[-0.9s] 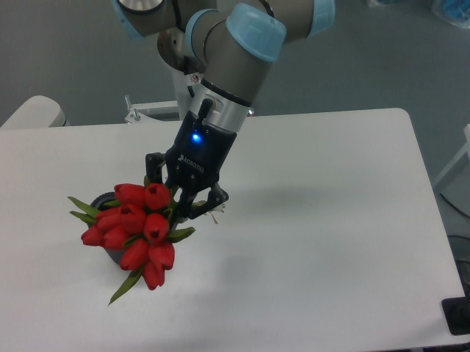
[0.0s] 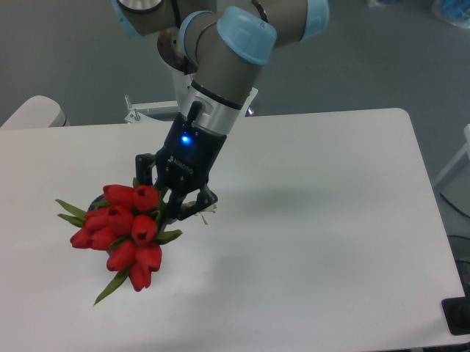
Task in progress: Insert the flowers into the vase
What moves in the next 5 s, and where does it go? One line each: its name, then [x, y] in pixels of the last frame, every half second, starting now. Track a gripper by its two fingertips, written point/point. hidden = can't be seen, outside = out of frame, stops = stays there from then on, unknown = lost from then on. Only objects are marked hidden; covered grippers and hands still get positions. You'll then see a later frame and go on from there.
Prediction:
red tulip bouquet: [126, 232] [109, 233] [87, 228] [59, 199] [44, 176] [35, 166] [32, 162] [35, 169] [41, 181] [49, 190] [59, 198]
gripper: [158, 234]/[148, 228] [151, 236]/[140, 229] [120, 238]/[112, 231] [88, 220]/[79, 210] [64, 196]/[56, 186] [50, 189]/[44, 179] [51, 189]/[45, 179] [51, 188]/[45, 178] [52, 204]/[48, 195] [63, 206]/[59, 197] [72, 212]/[68, 203]

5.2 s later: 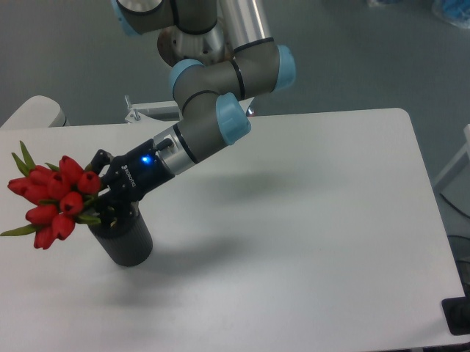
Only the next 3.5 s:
red tulip bouquet: [63, 202] [70, 207] [79, 212] stops
gripper: [77, 216]/[73, 207] [85, 219]/[80, 209] [98, 227]/[85, 201] [112, 232]/[92, 195] [137, 231]/[112, 194] [189, 224]/[157, 190] [240, 190]/[201, 168] [271, 181]/[234, 160]

